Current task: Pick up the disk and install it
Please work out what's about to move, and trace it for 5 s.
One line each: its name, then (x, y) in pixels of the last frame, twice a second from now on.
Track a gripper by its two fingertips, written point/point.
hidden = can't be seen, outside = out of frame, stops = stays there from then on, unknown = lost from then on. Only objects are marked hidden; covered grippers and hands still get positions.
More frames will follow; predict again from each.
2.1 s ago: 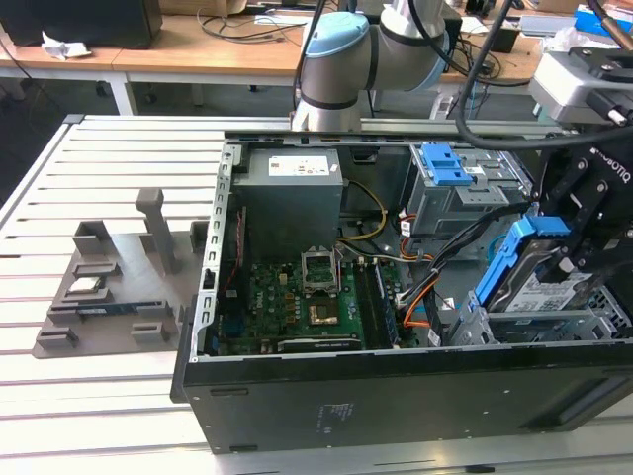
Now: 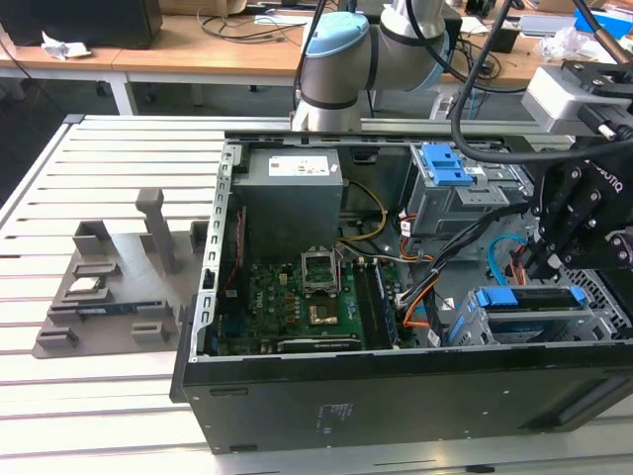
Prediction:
gripper: (522, 265)/(531, 282) (526, 273)/(527, 274) (526, 273)/(527, 274) (526, 273)/(527, 274) (529, 269)/(529, 269) (532, 261)/(532, 262) (533, 259)/(533, 260) (541, 255)/(541, 256) (541, 250)/(541, 250) (535, 239)/(535, 240) (537, 236)/(537, 237)

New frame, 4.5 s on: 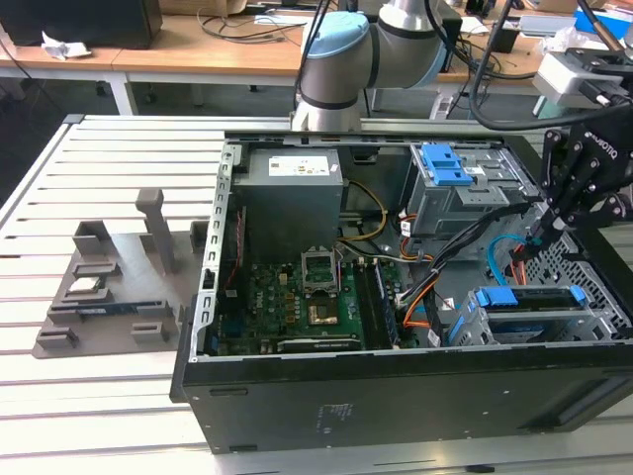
red and orange power cable: (518, 266) (518, 266) (518, 266) (518, 266) (518, 265) (519, 265) (521, 267) (527, 269) (531, 272) stops
gripper: (535, 239)/(535, 240) (537, 236)/(537, 237) (536, 235)/(538, 237) (528, 238)/(539, 257) (532, 245)/(535, 250) (532, 245)/(535, 250) (539, 258)/(542, 263) (545, 273)/(549, 279) (544, 278)/(548, 284) (545, 283)/(549, 288) (545, 285)/(548, 290)

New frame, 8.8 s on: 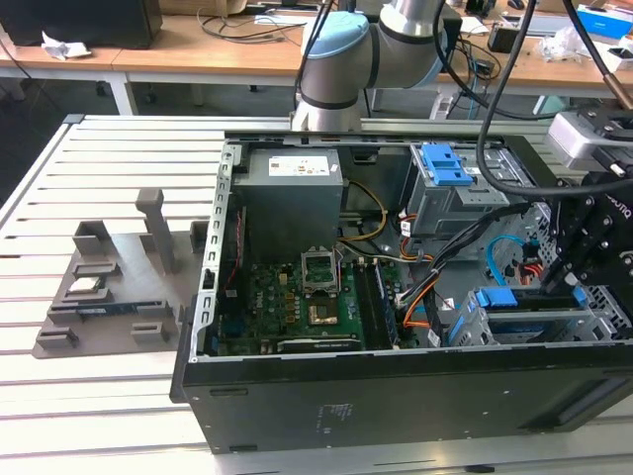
gripper: (542, 287)/(545, 293) (542, 283)/(549, 294) (554, 267)/(561, 278) (566, 258)/(567, 258) (568, 256)/(568, 257) (568, 256)/(568, 257) (562, 248)/(573, 264) (542, 241)/(553, 257) (514, 240)/(523, 255) (514, 241)/(523, 256) (518, 248)/(518, 248)

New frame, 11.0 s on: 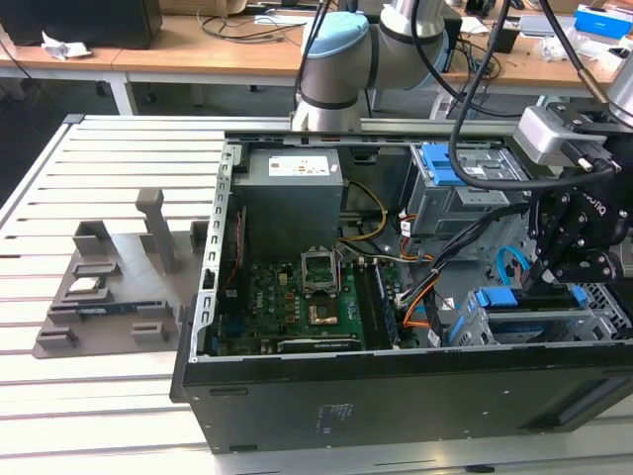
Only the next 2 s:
gripper: (524, 290)/(524, 291) (523, 290)/(524, 291) (528, 279)/(532, 285) (531, 265)/(534, 270) (533, 254)/(533, 254)

